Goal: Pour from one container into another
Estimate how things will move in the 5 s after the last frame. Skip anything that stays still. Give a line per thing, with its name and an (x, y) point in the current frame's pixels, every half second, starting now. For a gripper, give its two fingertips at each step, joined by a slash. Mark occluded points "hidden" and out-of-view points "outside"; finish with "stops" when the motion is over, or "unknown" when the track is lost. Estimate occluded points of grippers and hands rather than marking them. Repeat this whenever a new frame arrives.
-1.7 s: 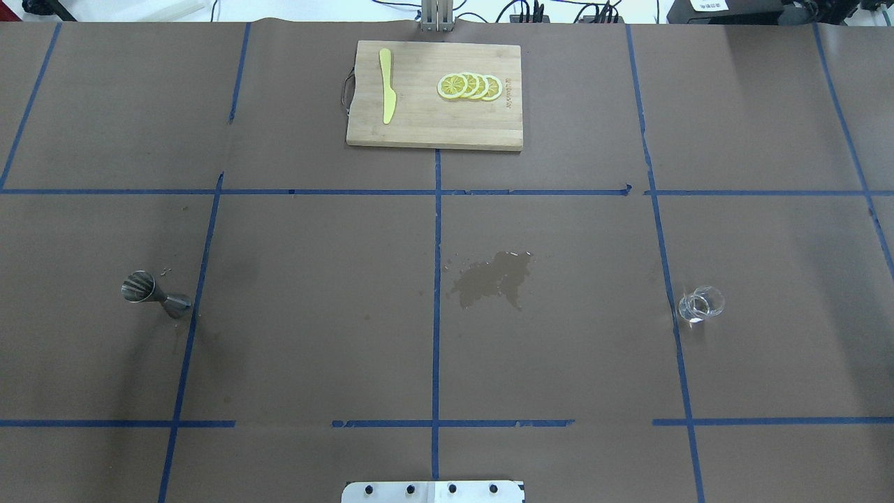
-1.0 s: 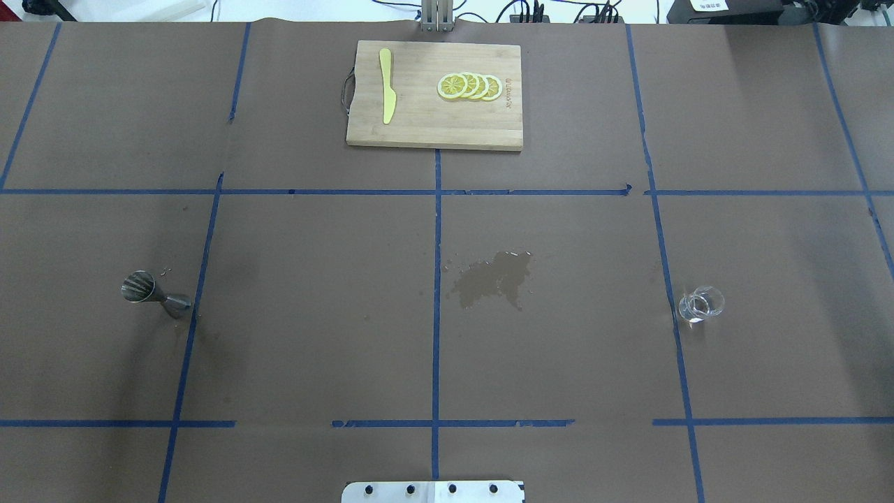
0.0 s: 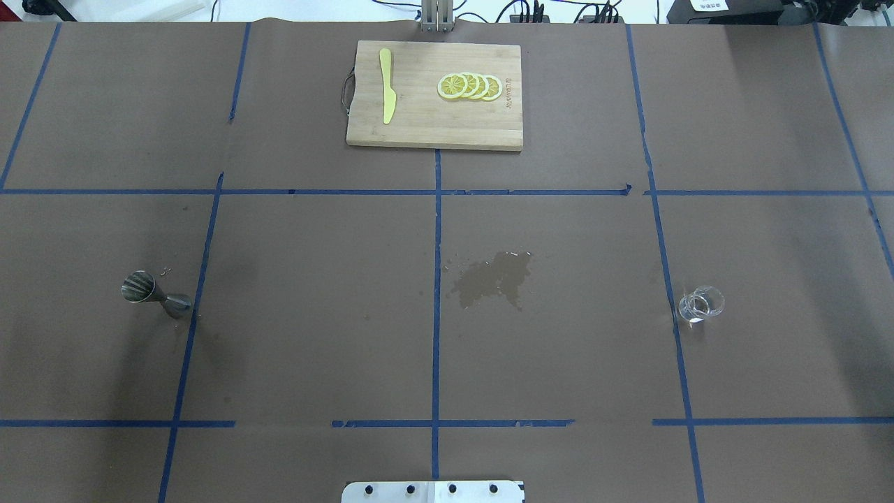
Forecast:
robot's left gripper: outside outside outside outside (3, 146)/(58, 163) (40, 203)/(101, 211) (59, 228)/(122, 234) (91, 251)/(149, 258) (109, 271)/(165, 279) (123, 284)/(177, 293) (131, 289)/(185, 298)

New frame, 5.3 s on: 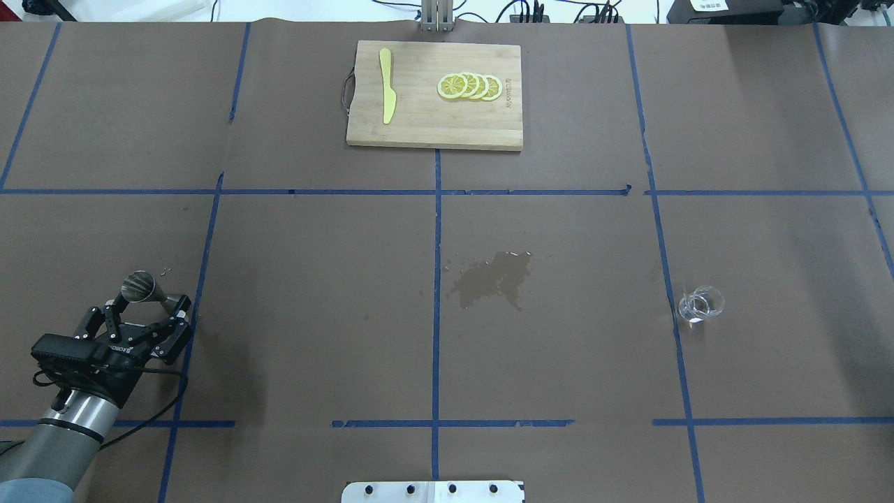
steel jigger: (155, 295) (155, 295) (155, 295) (155, 295) (155, 295) (154, 294) (150, 289) (146, 284) (172, 268) (208, 248) (266, 225)
robot's left gripper: (135, 291)/(188, 300) (139, 292)/(188, 300) (142, 291)/(185, 299) (151, 291)/(182, 296) (150, 290)/(184, 296) (149, 286)/(182, 292) (161, 285)/(174, 287) (159, 278)/(172, 282) (170, 273)/(182, 279) (209, 258)/(219, 266) (280, 219)/(287, 231)

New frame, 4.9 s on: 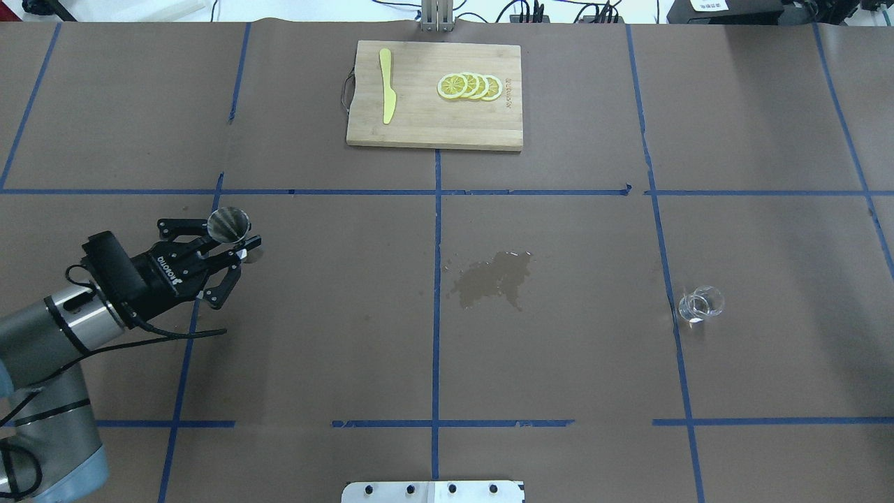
steel jigger: (236, 233) (353, 204) (406, 204) (416, 202) (427, 201) stops
robot's left gripper: (257, 227)/(266, 238) (368, 202)/(373, 216) (417, 213)/(422, 226) (440, 208)/(443, 222) (439, 206)/(442, 221) (437, 206)/(440, 221) stops
robot's right gripper: outside outside (879, 152)/outside (832, 187)/(886, 187) (764, 247)/(825, 253) (739, 257)/(799, 261) (716, 262)/(772, 263) (704, 267)/(757, 265) (703, 274)/(758, 270) (700, 281)/(755, 275) (677, 285)/(731, 279)

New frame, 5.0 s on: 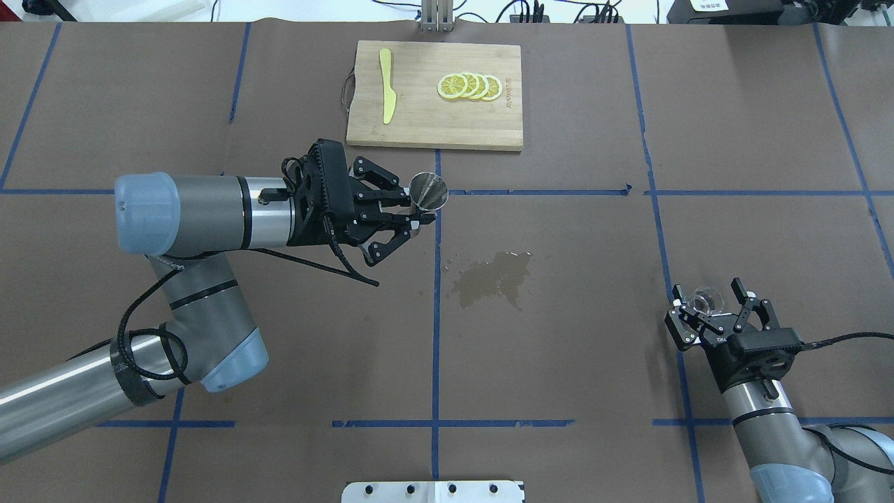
small clear glass cup: (700, 305) (700, 305) (700, 305) (700, 305) (700, 305) (700, 304) (701, 301) (704, 296) (706, 291) (687, 286) (667, 281)
robot's right gripper: (677, 285)/(731, 279) (676, 294)/(730, 287) (678, 296)/(721, 290) (679, 296)/(717, 291) (681, 296)/(715, 291) (682, 294)/(710, 291) (681, 292)/(709, 288) (684, 288)/(713, 282) (685, 284)/(715, 275) (650, 279)/(680, 270) (642, 265)/(673, 254)

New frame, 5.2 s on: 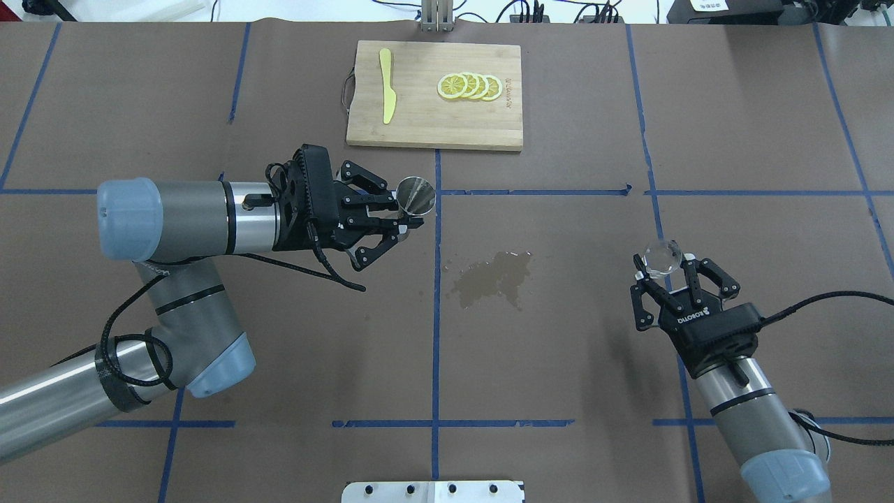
small clear glass cup: (662, 260) (652, 217) (624, 192) (580, 159) (556, 165) (521, 183) (496, 183) (492, 186) (488, 179) (479, 172) (463, 168)
robot's right gripper: (638, 254)/(668, 242) (627, 208)/(657, 194) (575, 171)/(606, 158) (554, 148)/(588, 134) (521, 164)/(556, 149) (499, 192)/(534, 176) (474, 181)/(510, 165) (473, 182)/(508, 165) (473, 174)/(507, 155) (467, 171)/(500, 151) (449, 167)/(481, 147)

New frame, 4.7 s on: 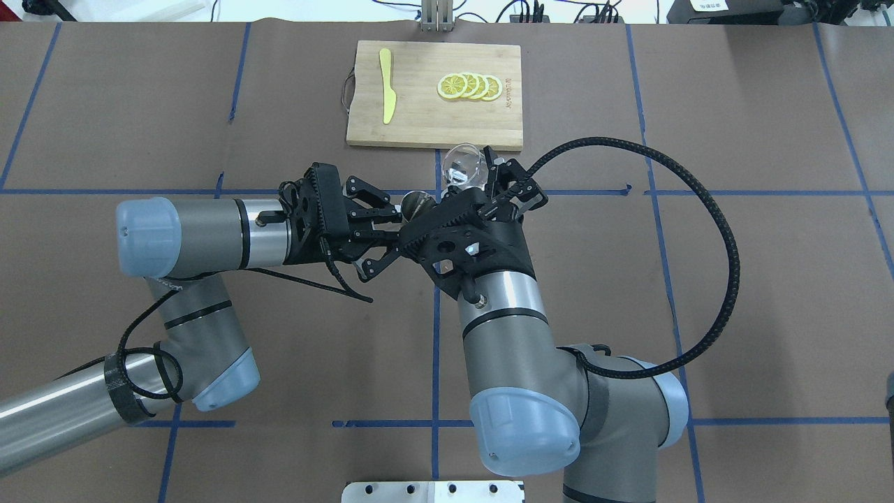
small clear glass cup: (467, 169) (459, 167) (455, 166) (452, 166) (448, 164) (450, 163) (451, 164) stops
robot's right gripper: (454, 168)/(487, 148) (447, 168)/(479, 147) (446, 168)/(476, 146) (447, 167)/(474, 144) stops

